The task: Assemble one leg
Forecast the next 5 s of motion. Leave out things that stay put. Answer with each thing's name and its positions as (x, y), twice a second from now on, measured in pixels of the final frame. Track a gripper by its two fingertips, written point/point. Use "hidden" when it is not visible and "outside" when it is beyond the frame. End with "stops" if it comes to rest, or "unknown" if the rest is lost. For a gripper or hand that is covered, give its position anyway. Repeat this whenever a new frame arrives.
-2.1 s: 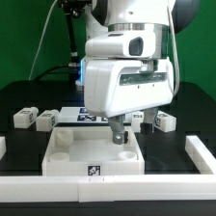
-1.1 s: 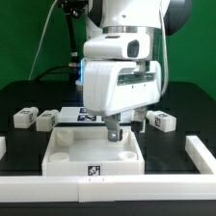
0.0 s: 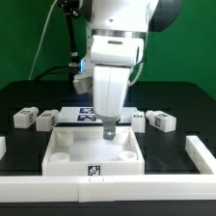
white square tabletop: (93, 153) (93, 153) (93, 153) (93, 153) (96, 155) (105, 156) (118, 157) (141, 159) (154, 160) stops
gripper: (110, 137)/(114, 125) (98, 136)/(93, 123) (93, 139)/(90, 126) (92, 146)/(90, 132) (91, 140)/(91, 137) (91, 139)/(91, 138) (107, 139)/(107, 138) (134, 141)/(134, 140) (143, 141)/(142, 140) (143, 147)/(141, 134) (143, 148)/(140, 133)

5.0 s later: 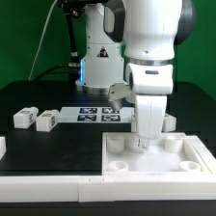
white table leg with tags: (162, 120) (162, 120) (162, 120) (162, 120) (162, 120) (162, 120) (162, 120) (162, 120) (161, 120) (160, 112) (161, 99)
gripper: (143, 148)/(140, 133) (146, 121)/(148, 110) (142, 121)/(152, 112) (152, 119)/(174, 113) (159, 118)/(180, 112) (156, 115)/(177, 111) (154, 123)/(174, 118) (150, 125)/(170, 119) (156, 123)/(165, 121) (156, 117)/(165, 115) (156, 99)/(166, 98)

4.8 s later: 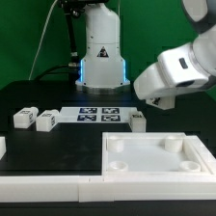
white table leg with tags: (160, 99) (161, 98) (166, 94) (170, 92) (172, 93) (183, 95) (199, 97) (187, 102) (185, 113) (186, 118) (181, 125)
gripper: (155, 100)/(165, 99) (157, 100)/(167, 99) (156, 93)/(169, 93) (161, 92)/(174, 91) (159, 93)/(172, 92) (172, 93)/(188, 92) (188, 97)/(204, 95) (177, 97)/(192, 96) (172, 111)/(187, 110) (182, 116)/(198, 116) (171, 122)/(186, 121)

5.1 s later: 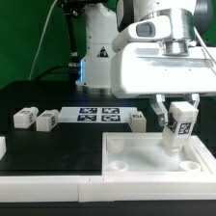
white square tabletop: (154, 160) (154, 160) (154, 160) (152, 159) (151, 159) stops
white table leg with tags: (180, 128) (190, 129) (194, 136) (194, 142) (191, 143) (187, 144) stops
gripper: (170, 125)/(186, 124) (181, 127)/(196, 126) (185, 134)/(200, 133) (185, 140)/(200, 139) (180, 143)/(195, 142) (175, 144)/(201, 142) (171, 144)/(204, 142) (172, 135)/(207, 133) (168, 140)/(202, 133) (166, 142)/(200, 136) (176, 140)/(192, 137)

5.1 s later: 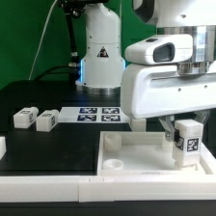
white square tabletop: (150, 158) (151, 158) (153, 158) (154, 157) stops
white table leg with tags: (188, 145) (189, 145) (191, 144) (193, 144) (193, 144) (193, 144) (192, 144) stops
gripper: (176, 140)/(192, 137) (180, 139)/(200, 140) (186, 137)/(202, 141) (177, 136)/outside (176, 140)/outside (177, 142)/(210, 136) (186, 140)/(201, 138) (184, 140)/(203, 140) (185, 137)/(203, 141) (189, 137)/(202, 143) (173, 137)/(212, 145)

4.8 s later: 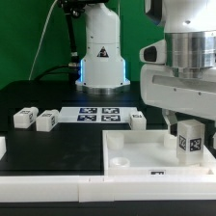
gripper: (180, 136)/(211, 146) (171, 140)/(214, 142) (176, 141)/outside (184, 141)/(205, 139) (185, 141)/(203, 140) (184, 139)/(201, 143) (190, 139)/(200, 145) (192, 138)/(201, 147) (182, 136)/(214, 146) (170, 141)/(213, 144) (174, 143)/(205, 142)

